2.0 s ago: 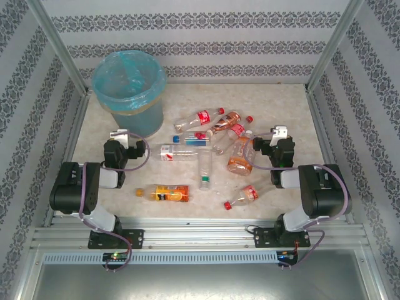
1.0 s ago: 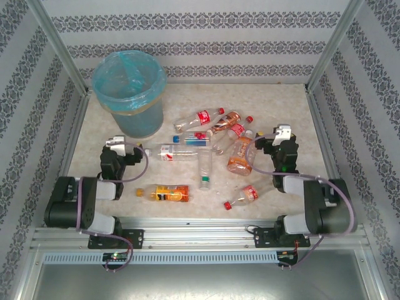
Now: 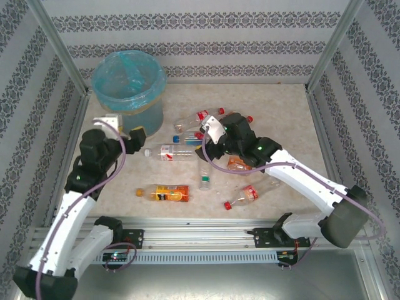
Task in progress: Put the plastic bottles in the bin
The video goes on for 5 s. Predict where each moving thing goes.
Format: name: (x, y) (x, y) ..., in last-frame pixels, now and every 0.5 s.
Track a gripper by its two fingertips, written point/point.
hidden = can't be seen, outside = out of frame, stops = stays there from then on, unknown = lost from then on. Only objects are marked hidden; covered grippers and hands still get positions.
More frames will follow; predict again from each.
orange juice bottle with yellow cap: (164, 193) (164, 193) (164, 193) (164, 193) (164, 193) (164, 193) (163, 194) (164, 184) (155, 151) (144, 112) (134, 73)
robot's left gripper: (122, 127)/(141, 129) (159, 153)/(166, 175) (167, 173)/(169, 196) (167, 180)/(168, 202) (165, 183)/(165, 204) (167, 185)/(167, 203) (166, 189)/(166, 205) (167, 184)/(168, 196) (166, 154)/(171, 166) (143, 107)/(155, 115) (129, 71)/(142, 75)
robot's right gripper: (198, 148)/(211, 133) (208, 155)/(221, 143) (201, 174)/(211, 164) (195, 185)/(203, 176) (191, 188)/(199, 178) (190, 187)/(198, 178) (197, 178)/(207, 170) (202, 171)/(213, 164) (191, 143)/(203, 136) (178, 103)/(191, 99) (162, 93)/(174, 89)

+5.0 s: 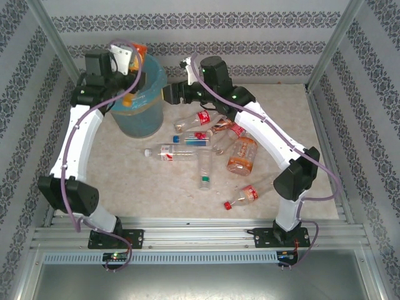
orange juice bottle with yellow cap: (134, 73) (131, 61) (136, 67) hidden hidden (138, 99) hidden (138, 99) stops
robot's left gripper: (130, 71)/(142, 75) (125, 58)/(138, 61) (131, 72)/(146, 76) (128, 76)/(144, 79) (126, 69)/(142, 72) (113, 53)/(132, 58) (157, 73)/(174, 87) (202, 126)/(211, 145) (211, 149)/(217, 170) (211, 156)/(215, 180) (210, 157)/(213, 182)
robot's right gripper: (162, 93)/(175, 89) (149, 89)/(160, 86) (149, 95)/(160, 92) (149, 95)/(160, 92) (152, 91)/(164, 88) (186, 103)/(201, 101) (232, 147)/(250, 149) (252, 177)/(269, 184) (251, 188)/(269, 197) (246, 187)/(263, 197) (258, 190)/(270, 204)

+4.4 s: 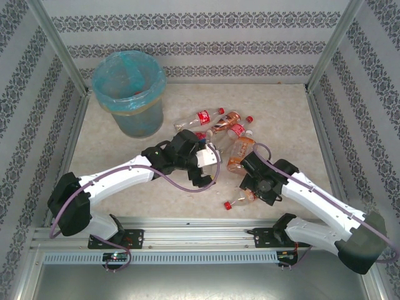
clear cola bottle with red cap: (254, 192) (254, 188) (254, 184) (254, 181) (254, 181) (256, 182) (258, 178) (258, 169) (249, 157) (239, 145) (209, 113)
robot's left gripper: (211, 155)/(215, 179) (210, 157)/(214, 182) (210, 157)/(213, 182) (211, 157)/(214, 181) (210, 159)/(214, 183) (211, 159)/(215, 183) (214, 155)/(221, 177) (228, 150)/(240, 165) (239, 156)/(249, 165) (235, 156)/(242, 161) (227, 145)/(233, 151)
robot's right gripper: (247, 187)/(264, 198) (257, 192)/(270, 205) (255, 180)/(267, 194) (257, 175)/(270, 188) (256, 169)/(267, 182) (256, 174)/(265, 184) (261, 168)/(267, 176) (261, 157)/(267, 164) (241, 138)/(249, 142) (233, 131)/(241, 135) (227, 118)/(243, 124)

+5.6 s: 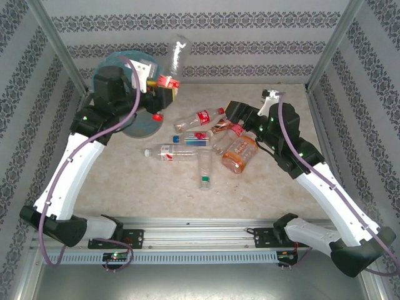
clear cola bottle with red cap: (172, 74) (141, 60) (124, 56) (126, 61) hidden hidden hidden hidden hidden hidden hidden
robot's left gripper: (163, 87)/(173, 91) (134, 71)/(144, 72) (119, 62)/(129, 62) (119, 71)/(131, 72) (117, 76)/(133, 77) (117, 75)/(133, 76) (109, 60)/(127, 62) (137, 102)/(155, 109) (146, 135)/(162, 142) (146, 143)/(162, 149) (145, 142)/(161, 149)
robot's right gripper: (229, 104)/(246, 110) (240, 98)/(255, 105) (239, 98)/(253, 106) (237, 100)/(251, 109) (236, 101)/(249, 111) (234, 102)/(247, 112) (212, 116)/(229, 120) (200, 160)/(217, 159) (200, 172)/(217, 172) (198, 159)/(214, 161) (200, 159)/(212, 161)

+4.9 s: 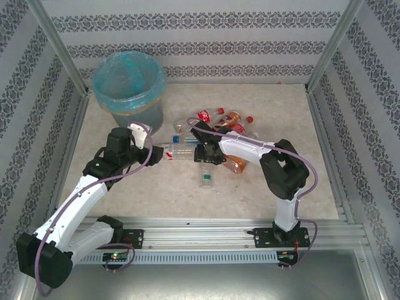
clear bottle with green label: (206, 167) (208, 165) (209, 158) (204, 143) (199, 129) (194, 128) (188, 122) (175, 106) (148, 66) (138, 69) hidden
robot's left gripper: (145, 142)/(161, 149) (145, 142)/(161, 148) (150, 143)/(166, 149) (177, 129)/(186, 132) (193, 122)/(191, 128) (194, 127)/(190, 134) (194, 128)/(191, 133) (174, 107)/(178, 111) (142, 63)/(151, 65) (131, 74)/(141, 75) (128, 78)/(138, 80)
robot's right gripper: (200, 159)/(212, 161) (201, 157)/(212, 158) (203, 149)/(214, 151) (209, 128)/(218, 130) (197, 119)/(203, 117) (189, 120)/(195, 116) (187, 120)/(200, 113) (213, 108)/(231, 106) (208, 110)/(227, 108) stops

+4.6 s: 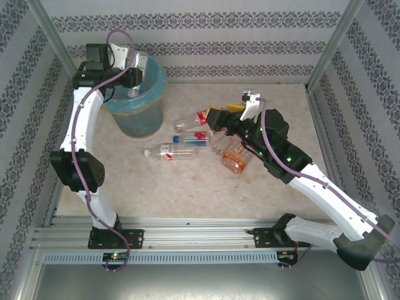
clear bottle with green label: (137, 73) hidden hidden hidden hidden hidden (138, 95) stops
robot's left gripper: (129, 74)/(139, 75) (129, 82)/(138, 84) (128, 90)/(142, 93) (127, 89)/(143, 92) (124, 86)/(140, 88) (111, 59)/(130, 61) (98, 82)/(121, 84) (123, 128)/(142, 136) (140, 157)/(157, 171) stops
robot's right gripper: (209, 108)/(227, 107) (210, 107)/(228, 106) (211, 109)/(229, 108) (212, 108)/(230, 108) (211, 108)/(229, 109) (197, 116)/(214, 111) (182, 129)/(192, 116) (180, 147)/(185, 131) (182, 154)/(185, 138) (181, 158)/(183, 142) (180, 163)/(180, 149)

